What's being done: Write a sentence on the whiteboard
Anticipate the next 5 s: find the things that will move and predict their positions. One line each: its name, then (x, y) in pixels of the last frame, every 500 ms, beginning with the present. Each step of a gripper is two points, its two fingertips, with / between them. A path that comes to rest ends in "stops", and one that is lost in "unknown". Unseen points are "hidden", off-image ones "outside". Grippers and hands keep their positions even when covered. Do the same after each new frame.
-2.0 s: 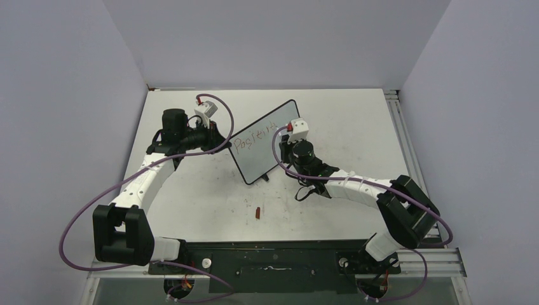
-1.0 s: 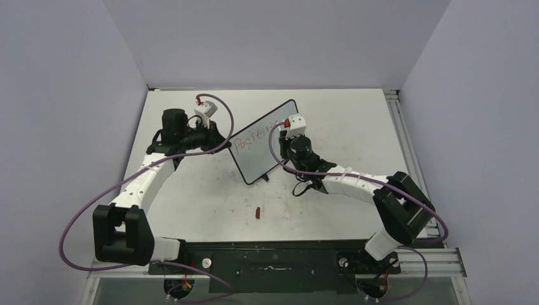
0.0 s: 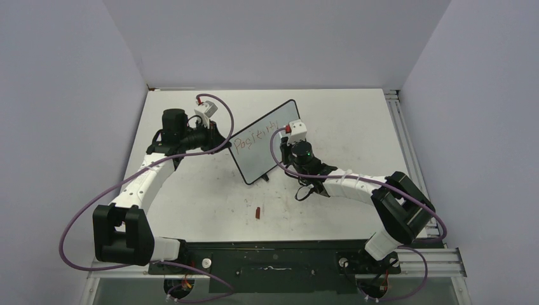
white marker pen: (282, 138) (278, 142) (277, 145) (281, 143) (291, 137) (296, 136) (291, 133) (291, 130) stops
robot's right gripper: (281, 147)/(285, 145) (277, 151)/(281, 149) (274, 153)/(278, 152) (279, 152)/(283, 151) (292, 144)/(296, 143) (293, 142)/(297, 141) (290, 139)/(294, 138) (291, 136)/(295, 134) (290, 137)/(294, 136) (292, 142)/(295, 141) (293, 135)/(297, 134)

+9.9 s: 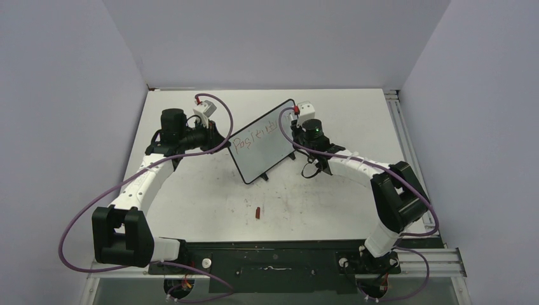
white marker pen: (293, 124) (295, 124) (296, 126) (299, 127) (297, 134) (292, 161) (287, 199) (281, 225) (274, 220) (272, 216) (271, 213)
robot's left gripper: (229, 142)/(230, 143) (229, 142)/(230, 143) (229, 142)/(230, 143) (229, 142)/(230, 142) (224, 136)/(233, 141) (226, 137)/(242, 152) (253, 190)/(259, 213) (265, 214)/(266, 230) (267, 223)/(267, 226) (266, 215)/(266, 217) (266, 215)/(266, 218)
robot's right gripper: (294, 133)/(298, 132) (295, 134)/(298, 133) (295, 137)/(299, 136) (297, 138)/(300, 137) (301, 137)/(305, 136) (284, 174)/(287, 172) (276, 212)/(279, 210) (272, 229)/(273, 227) (272, 227)/(274, 224) (271, 212)/(279, 202) (271, 213)/(275, 208)

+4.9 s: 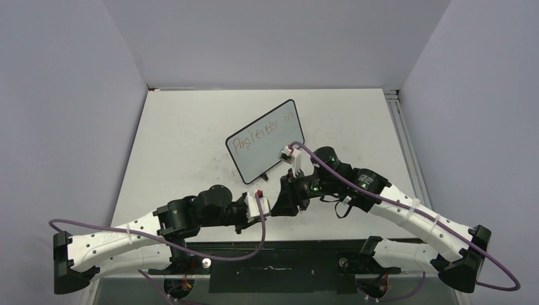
white marker pen: (271, 213) (270, 213) (271, 211) (273, 202) (274, 183) (275, 164) (263, 166) (260, 169) stops
robot's left gripper: (266, 215)/(266, 218) (266, 215)/(266, 218) (265, 214)/(265, 217) (247, 180)/(259, 202) (220, 147)/(241, 160) (210, 140)/(228, 147) (220, 149)/(232, 152) (223, 153)/(233, 154) (227, 154)/(233, 154) stops
robot's right gripper: (271, 213)/(276, 207) (270, 213)/(274, 209) (271, 211)/(273, 209) (283, 200)/(286, 197) (299, 175)/(302, 173) (282, 165)/(285, 164) (266, 166)/(269, 164) (264, 169)/(266, 167) (262, 168)/(265, 166) stops

